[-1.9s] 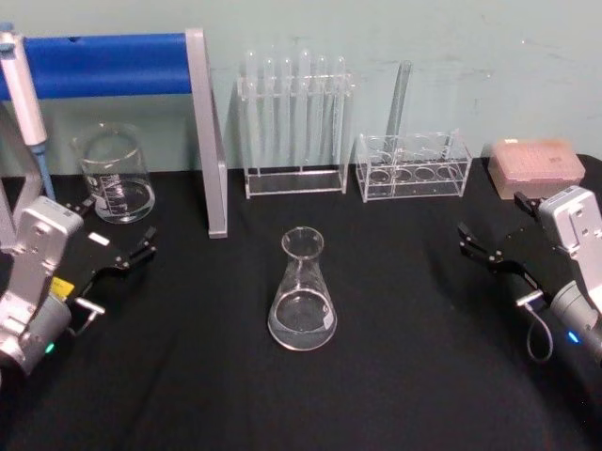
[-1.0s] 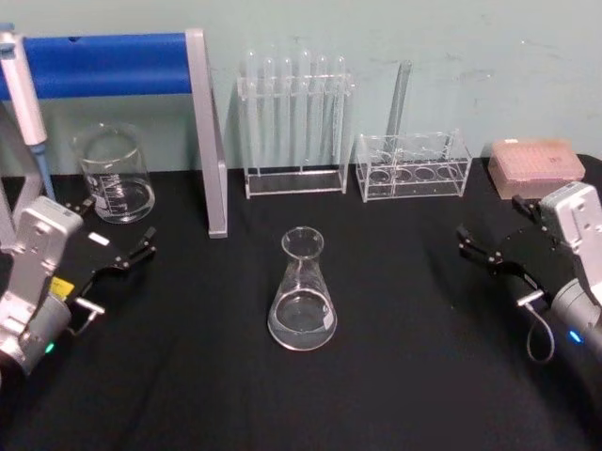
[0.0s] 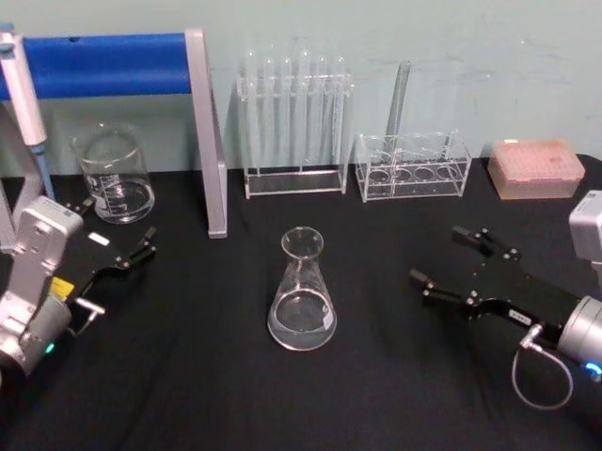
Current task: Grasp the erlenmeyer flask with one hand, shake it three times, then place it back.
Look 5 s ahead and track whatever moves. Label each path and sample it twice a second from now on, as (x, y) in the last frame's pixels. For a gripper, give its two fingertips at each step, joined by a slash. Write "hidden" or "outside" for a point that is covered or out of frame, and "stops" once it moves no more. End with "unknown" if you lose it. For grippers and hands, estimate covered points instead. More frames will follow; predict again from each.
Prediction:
robot's right gripper: (419, 276)/(460, 234) (371, 300)/(404, 252) (334, 303)/(365, 255) (302, 294)/(331, 247) (289, 283)/(318, 239) (285, 279)/(315, 235) (281, 280)/(311, 235) (282, 280)/(311, 235) (282, 280)/(312, 235) (283, 275)/(308, 238) (289, 267)/(303, 246)

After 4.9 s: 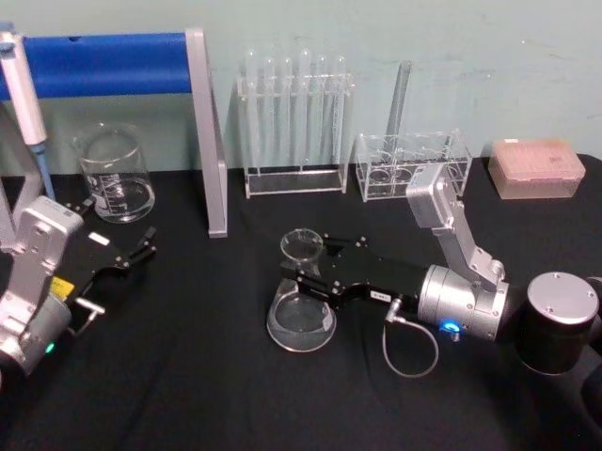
glass erlenmeyer flask: (301, 294) (306, 275) (310, 256) (347, 220) (388, 199) (345, 209) (273, 223) (304, 210) (429, 191) (397, 195) (393, 194)
robot's right gripper: (289, 267)/(303, 246) (289, 267)/(303, 246) (295, 244)/(310, 224) (337, 179)/(358, 165) (397, 160)/(422, 150) (371, 160)/(396, 150) (249, 195)/(270, 177) (292, 174)/(315, 159) (424, 153)/(451, 144) (400, 157)/(426, 147) (274, 186)/(295, 168)

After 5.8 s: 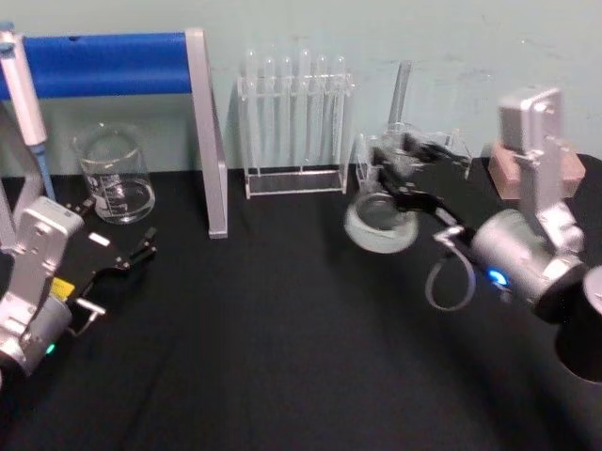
glass erlenmeyer flask: (387, 193) (423, 196) (340, 215) (299, 220) (389, 206) (445, 199) (400, 209) (325, 225) (285, 233) (299, 235) (311, 247)
robot's right gripper: (377, 156)/(402, 145) (452, 158)/(479, 150) (335, 175)/(358, 161) (264, 199)/(285, 180) (376, 165)/(401, 153) (472, 162)/(500, 154) (361, 173)/(385, 160) (265, 203)/(285, 185) (274, 199)/(294, 181) (288, 201)/(308, 183) (305, 216)/(323, 198)

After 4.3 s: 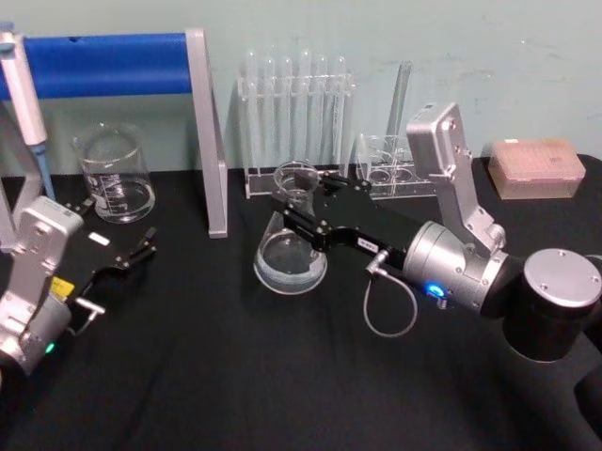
glass erlenmeyer flask: (292, 231) (310, 240) (313, 258) (315, 274) (313, 279) (311, 283) (309, 289) stops
robot's right gripper: (281, 199)/(301, 181) (299, 205)/(318, 188) (309, 231)/(326, 212) (304, 246)/(320, 226) (302, 250)/(318, 230) (300, 254)/(315, 235) (297, 259)/(312, 240) (298, 263)/(312, 244) stops

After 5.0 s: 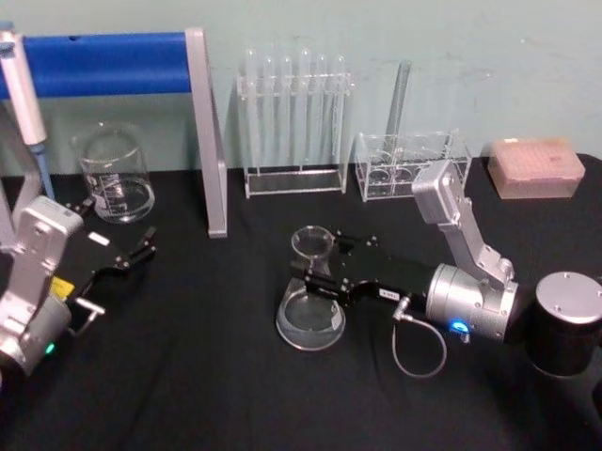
robot's right gripper: (299, 266)/(316, 243) (293, 276)/(323, 234) (292, 276)/(324, 234) (296, 281)/(328, 237) (339, 300)/(372, 255) (412, 238)/(459, 209) (407, 201)/(458, 182) (388, 224)/(436, 206) stops

